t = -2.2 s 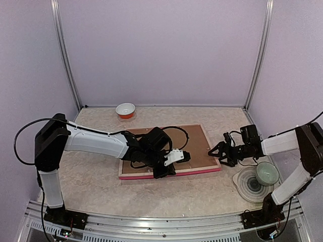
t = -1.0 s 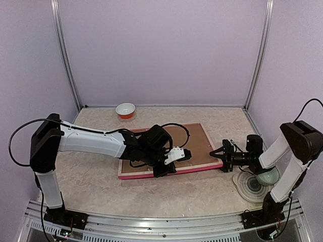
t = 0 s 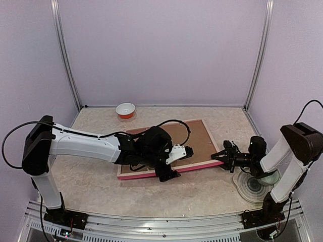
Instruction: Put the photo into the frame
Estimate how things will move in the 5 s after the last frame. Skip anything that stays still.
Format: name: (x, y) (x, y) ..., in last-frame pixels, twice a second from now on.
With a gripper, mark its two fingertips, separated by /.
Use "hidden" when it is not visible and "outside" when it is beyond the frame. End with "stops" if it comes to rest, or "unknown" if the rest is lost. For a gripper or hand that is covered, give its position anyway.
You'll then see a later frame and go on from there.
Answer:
pink picture frame with sunset photo: (167, 146) (167, 146) (166, 146) (166, 146) (166, 146) (169, 143) (170, 139) (171, 135) (170, 135) stops
robot's left gripper: (175, 157)/(179, 176) (173, 157)/(178, 178) (171, 163)/(173, 172) (172, 164)/(172, 168) (172, 162)/(172, 167) (178, 149)/(179, 154) (180, 143)/(181, 148) (181, 139)/(182, 144) (180, 132)/(182, 137) (180, 119)/(183, 124) (172, 107)/(175, 110)
robot's right gripper: (212, 156)/(211, 160) (212, 156)/(212, 159) (212, 155)/(212, 159) (212, 154)/(212, 160) (212, 145)/(213, 159) (216, 139)/(222, 150) (233, 122)/(244, 129) (236, 121)/(249, 128) (237, 120)/(250, 125) (243, 119)/(255, 121) (238, 121)/(248, 121)

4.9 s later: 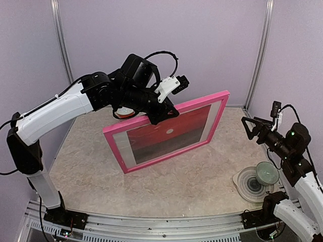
pink picture frame with sunset photo: (168, 134) (167, 138) (166, 141) (166, 144) (166, 147) (166, 150) (167, 152) (169, 154) stops
robot's left gripper: (175, 110)/(178, 114) (168, 103)/(170, 105) (161, 102)/(163, 102) (162, 110)/(164, 110) (161, 113)/(163, 112) (159, 116)/(161, 115) (150, 111)/(158, 109) (137, 107)/(149, 103) (125, 116)/(139, 111) (118, 127)/(132, 122) (114, 133)/(129, 127)
robot's right gripper: (242, 119)/(254, 119) (226, 128)/(235, 126) (210, 124)/(211, 119) (207, 126)/(206, 124) (207, 129)/(206, 129) (206, 134)/(205, 135) (206, 135)/(205, 137) (207, 139)/(206, 141) (209, 142)/(209, 144) (209, 143)/(209, 145) (205, 144)/(206, 147)

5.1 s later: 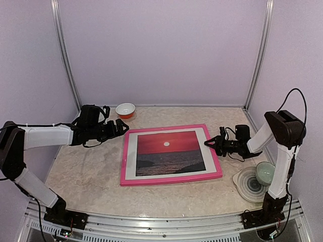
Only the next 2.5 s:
robot's left gripper: (114, 133)/(128, 128) (113, 132)/(128, 126) (111, 128)/(125, 122) (106, 122)/(120, 115) (86, 117)/(103, 111) (69, 118)/(87, 112)
robot's right gripper: (206, 143)/(208, 147) (208, 139)/(213, 144) (206, 140)/(212, 145) (208, 132)/(221, 137) (224, 119)/(241, 121) (235, 122)/(254, 123)

